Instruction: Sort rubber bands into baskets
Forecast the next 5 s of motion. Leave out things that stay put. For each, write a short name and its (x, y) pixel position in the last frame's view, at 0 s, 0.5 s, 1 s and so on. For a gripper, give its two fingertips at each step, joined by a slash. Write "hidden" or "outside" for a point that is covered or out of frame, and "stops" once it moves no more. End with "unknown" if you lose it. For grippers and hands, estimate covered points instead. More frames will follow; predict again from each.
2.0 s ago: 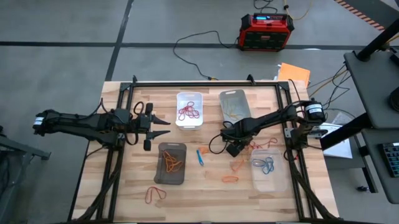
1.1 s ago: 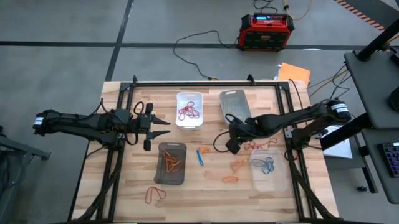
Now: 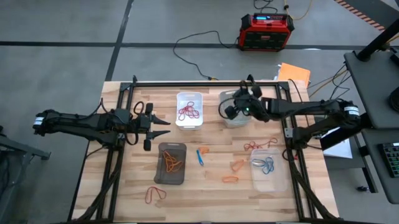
robot's left gripper: (171, 125)/(170, 131) (171, 125)/(170, 131) (171, 125)/(170, 131) (173, 126)/(173, 131) (183, 129)/(183, 134) (194, 134)/(194, 139) (202, 143)/(201, 148) (204, 146)/(203, 151) (204, 148)/(203, 153) (204, 148)/(203, 154) (203, 151)/(203, 151)
robot's right gripper: (233, 96)/(233, 96) (234, 98)/(235, 97) (232, 101)/(235, 98) (225, 120)/(227, 116) (225, 138)/(226, 134) (221, 140)/(222, 136) (226, 148)/(226, 143) (227, 151)/(227, 146) stops

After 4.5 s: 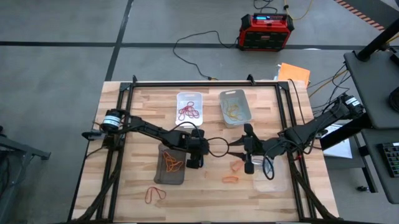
robot's left gripper: (204, 148)/(203, 154) (203, 151)/(203, 151) (207, 150)/(207, 150) (185, 154)/(185, 154) (167, 158)/(167, 158) (171, 152)/(171, 153) (173, 147)/(171, 155) (177, 147)/(175, 157) (170, 133)/(170, 143) (160, 119)/(162, 130) (156, 118)/(158, 129)
robot's right gripper: (227, 152)/(227, 146) (227, 152)/(227, 146) (227, 152)/(227, 146) (227, 152)/(227, 147) (224, 153)/(224, 147) (220, 146)/(220, 141) (217, 143)/(218, 138) (212, 143)/(214, 138) (211, 148)/(213, 144) (201, 159)/(203, 154) (200, 164)/(204, 158)

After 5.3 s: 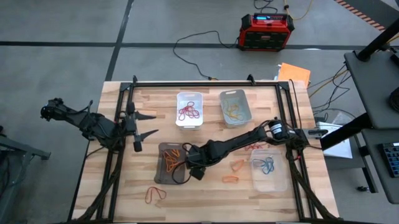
robot's left gripper: (157, 118)/(158, 129) (157, 119)/(159, 130) (158, 120)/(160, 131) (159, 120)/(160, 131) (159, 120)/(161, 131) (159, 121)/(161, 132) (161, 122)/(163, 133) (162, 122)/(163, 132) (163, 124)/(165, 133) stops
robot's right gripper: (199, 165)/(203, 158) (200, 166)/(203, 161) (202, 162)/(202, 162) (212, 158)/(212, 158) (241, 153)/(241, 153) (275, 167)/(275, 167) (282, 165)/(282, 165) (275, 164)/(279, 161) (250, 165)/(252, 160) (231, 176)/(231, 170) (230, 182)/(230, 176)

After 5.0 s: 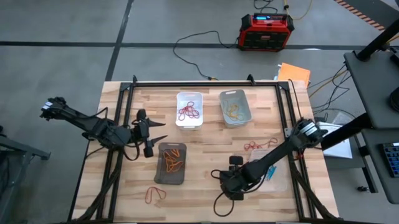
robot's left gripper: (165, 125)/(167, 135) (168, 127)/(169, 137) (168, 127)/(169, 137) (170, 132)/(171, 142) (175, 141)/(176, 151) (170, 132)/(171, 141) (168, 131)/(169, 141) (168, 133)/(169, 143) (168, 135)/(169, 145) (166, 153)/(166, 162) (149, 171)/(150, 181)
robot's right gripper: (230, 182)/(230, 176) (231, 181)/(231, 176) (231, 182)/(231, 179) (223, 177)/(223, 177) (203, 158)/(203, 158) (180, 154)/(180, 154) (175, 154)/(175, 153) (174, 152)/(174, 149) (176, 152)/(176, 146) (197, 153)/(197, 147) (201, 158)/(200, 152)

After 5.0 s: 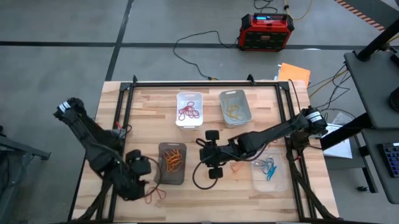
robot's left gripper: (149, 171)/(150, 181) (132, 186)/(135, 194) (141, 189)/(145, 197) (147, 189)/(151, 196) (148, 188)/(152, 195) (147, 189)/(149, 193) (145, 196)/(145, 196) (142, 187)/(142, 187) (143, 186)/(144, 189) (145, 185)/(145, 194) (144, 187)/(144, 194)

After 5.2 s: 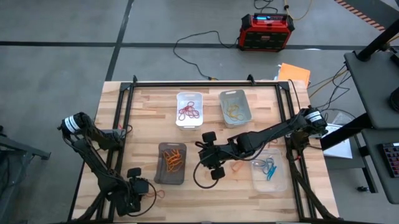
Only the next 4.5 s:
robot's left gripper: (144, 187)/(144, 194) (145, 193)/(145, 193) (145, 196)/(145, 196) (142, 188)/(142, 188) (145, 188)/(145, 193) (147, 191)/(146, 199) (146, 194)/(145, 197) stops
robot's right gripper: (201, 161)/(199, 154) (201, 161)/(199, 154) (201, 161)/(199, 154) (200, 161)/(199, 154) (200, 161)/(199, 154) (200, 161)/(199, 154) (200, 161)/(199, 154) (200, 161)/(198, 154) (198, 162)/(197, 154) (190, 164)/(189, 157)

